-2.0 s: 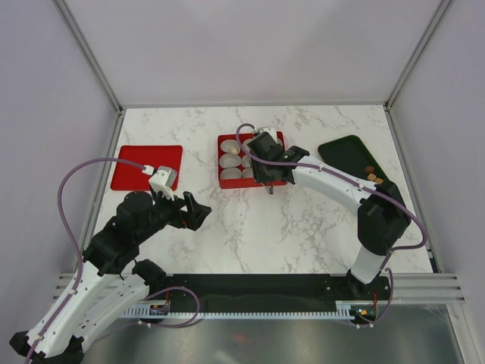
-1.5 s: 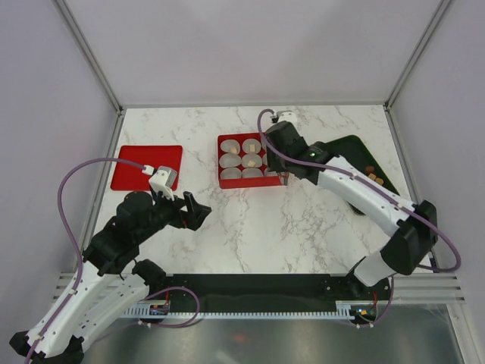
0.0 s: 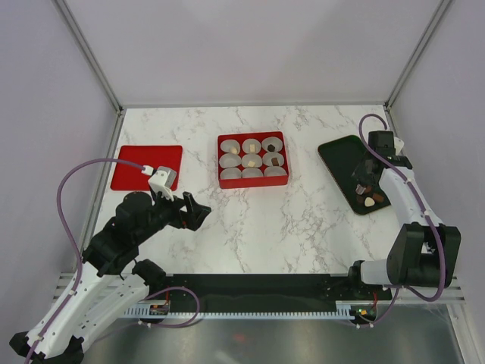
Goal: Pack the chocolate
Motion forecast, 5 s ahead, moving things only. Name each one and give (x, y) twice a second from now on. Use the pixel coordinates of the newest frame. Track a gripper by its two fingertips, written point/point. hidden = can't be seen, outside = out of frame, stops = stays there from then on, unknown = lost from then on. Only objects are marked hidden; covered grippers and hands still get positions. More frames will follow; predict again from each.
metal tongs: (363, 175) (361, 176) (359, 177) (345, 169) (290, 163) (251, 168) (243, 171) (243, 170) (271, 169) (325, 181) (348, 188)
brown square chocolate: hidden hidden hidden hidden (261, 140) (238, 149) (231, 156) hidden (233, 163) stops
robot's right gripper: (359, 178)/(369, 183) (356, 177)/(365, 182) (353, 178)/(361, 182) (344, 173)/(351, 176) (283, 161)/(290, 162) (246, 172)/(253, 171) (240, 175)/(248, 173) (240, 174)/(250, 172) (254, 167)/(264, 166) (327, 188)/(338, 189) (356, 192)/(367, 197)

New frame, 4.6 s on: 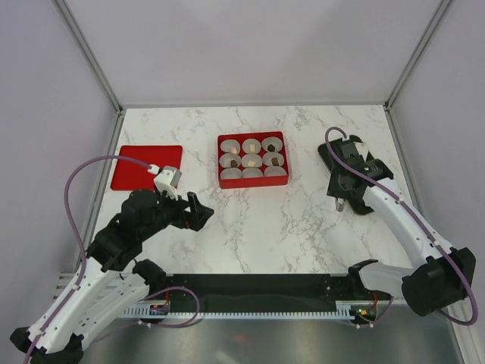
metal tongs: (341, 186) (351, 189) (360, 192) (359, 196) (348, 176) (323, 174) (298, 179) (292, 183) (292, 187) (300, 173) (348, 172)
brown oval chocolate: hidden hidden hidden hidden (342, 155) (313, 156) (283, 161) (276, 165) (277, 169) (278, 173) (278, 173)
robot's right gripper: (334, 194)/(345, 196) (358, 192)/(370, 197) (354, 197)/(365, 202) (351, 198)/(360, 202) (345, 179)/(351, 182) (299, 178)/(306, 178) (289, 184)/(295, 183) (289, 188)/(297, 187) (288, 189)/(297, 188) (292, 173)/(302, 173) (352, 180)/(362, 184)

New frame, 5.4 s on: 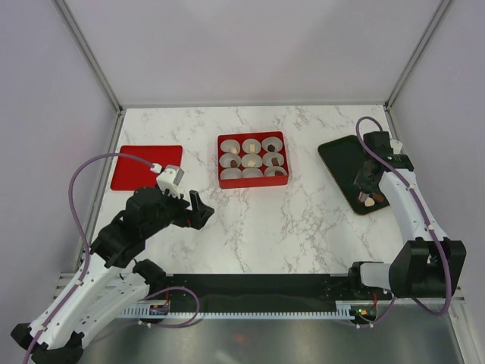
metal tongs: (367, 182) (374, 184) (372, 187) (371, 185) (360, 173) (298, 169) (271, 175) (266, 181) (266, 182) (294, 166) (345, 175)
round caramel chocolate: hidden hidden hidden hidden hidden (266, 152) (256, 159) (251, 168) (250, 173) stops
robot's right gripper: (362, 187)/(373, 191) (370, 187)/(380, 193) (365, 188)/(374, 193) (361, 185)/(368, 190) (356, 176)/(363, 180) (288, 168)/(296, 169) (263, 181)/(271, 180) (262, 185)/(271, 184) (261, 185)/(272, 184) (277, 168)/(289, 167) (353, 174)/(365, 179)

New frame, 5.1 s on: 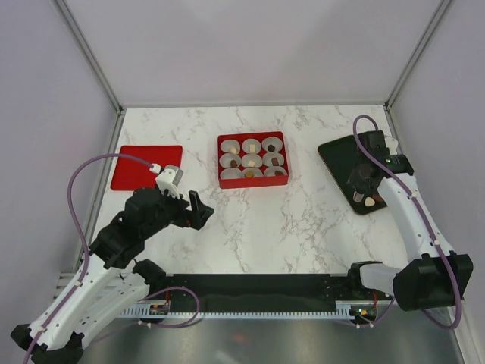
metal tongs: (361, 180) (361, 196) (359, 201) (357, 203) (359, 207) (358, 210) (358, 204) (350, 186) (331, 171) (275, 170) (248, 183)
dark brown chocolate: (360, 199) hidden hidden hidden hidden hidden hidden hidden (324, 153) (261, 149) (233, 165)
robot's right gripper: (355, 185)/(366, 189) (352, 201)/(363, 205) (349, 209)/(360, 213) (348, 203)/(359, 207) (350, 206)/(362, 211) (349, 209)/(358, 213) (350, 203)/(357, 206) (353, 185)/(359, 188) (328, 173)/(335, 175) (259, 174)/(266, 174) (245, 186)/(252, 185)

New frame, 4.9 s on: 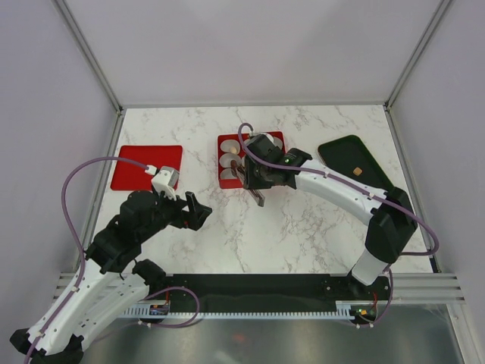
metal tongs: (249, 183) (243, 188) (242, 187) (252, 175) (300, 165) (307, 184) (314, 204) (315, 211) (311, 209) (311, 214) (311, 214)
dark brown chocolate: (233, 165) (227, 172) (228, 177) stops
robot's left gripper: (188, 202)/(210, 208) (188, 202)/(210, 208) (188, 202)/(210, 208) (188, 202)/(210, 208) (186, 201)/(209, 207) (185, 200)/(208, 206) (184, 200)/(208, 206) (184, 200)/(207, 206) (183, 200)/(206, 205) (182, 201)/(207, 205) (171, 167)/(196, 164)
robot's right gripper: (245, 186)/(252, 185) (239, 189)/(247, 188) (239, 189)/(248, 188) (242, 179)/(252, 178) (293, 165)/(304, 166) (310, 202)/(321, 202) (309, 219)/(321, 219) (303, 217)/(318, 218) (298, 212)/(316, 214) (298, 218)/(321, 220) (295, 201)/(320, 202)

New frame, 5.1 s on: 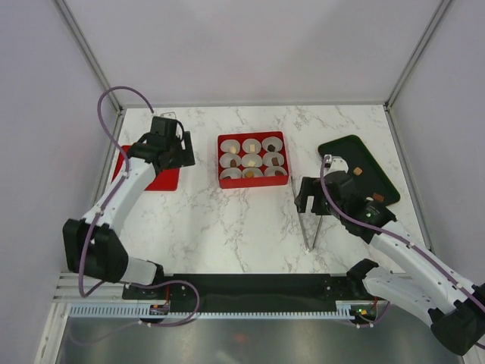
red box lid: (147, 168) (147, 168) (150, 165) (161, 149) (172, 132) (208, 137) (213, 116) (217, 93) (222, 70) (223, 66) (217, 62)
robot's left gripper: (168, 164)/(191, 161) (174, 167)/(188, 165) (180, 175)/(184, 174) (182, 167)/(182, 167) (191, 136)/(191, 136) (208, 149)/(208, 149) (210, 129)/(210, 129) (210, 100)/(210, 100) (218, 80)/(218, 80) (221, 78)/(221, 78) (196, 70)/(196, 70)
robot's right gripper: (296, 201)/(320, 201) (297, 201)/(321, 200) (298, 200)/(322, 199) (288, 191)/(310, 189) (249, 148)/(262, 144) (260, 120)/(259, 112) (251, 114)/(247, 118) (246, 91)/(239, 95) (240, 87)/(231, 94) (241, 79)/(230, 88) (248, 67)/(238, 74)

